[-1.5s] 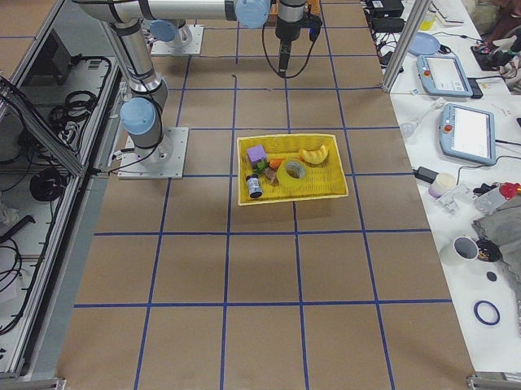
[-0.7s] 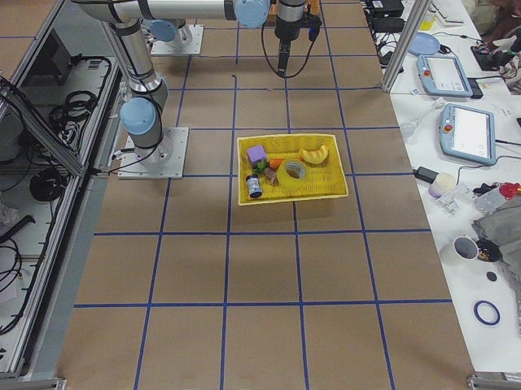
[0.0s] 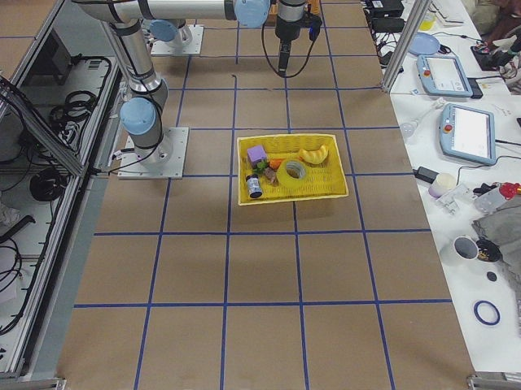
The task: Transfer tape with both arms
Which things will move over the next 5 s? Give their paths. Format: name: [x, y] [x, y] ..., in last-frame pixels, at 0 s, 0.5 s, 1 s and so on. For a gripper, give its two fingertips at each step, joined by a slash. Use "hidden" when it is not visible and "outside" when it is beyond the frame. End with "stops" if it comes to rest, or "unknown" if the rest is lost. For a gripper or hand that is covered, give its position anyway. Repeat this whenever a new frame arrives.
yellow tape roll: [292, 174] [292, 174] [292, 174] [292, 174] [292, 174] [292, 174] [292, 174] [287, 175] [295, 162] [300, 124] [288, 91]
right gripper: [282, 76]/[282, 70] [283, 82]/[284, 76] [284, 88]/[285, 82] [288, 106]/[289, 99] [296, 144]/[297, 136] [297, 163]/[297, 155] [293, 171]/[293, 164] [288, 171]/[289, 166] [296, 155]/[297, 151] [302, 118]/[303, 115] [290, 85]/[291, 83]

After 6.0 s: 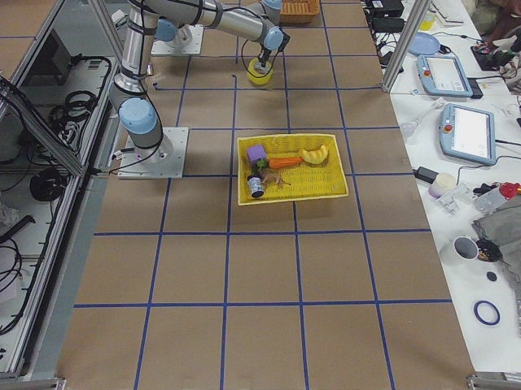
yellow tape roll: [260, 71] [260, 72] [260, 72] [260, 72] [260, 72] [260, 72] [263, 65] [269, 48] [274, 34] hidden hidden
right gripper: [262, 67]/[262, 65] [265, 68]/[265, 63] [277, 76]/[277, 70] [288, 83]/[288, 77] [287, 84]/[287, 79] [286, 85]/[286, 80] [284, 85]/[284, 80] [283, 84]/[283, 78] stops
left gripper: outside outside outside outside outside outside [267, 61]/[267, 58] [273, 45]/[273, 41] [278, 30]/[278, 28] outside outside

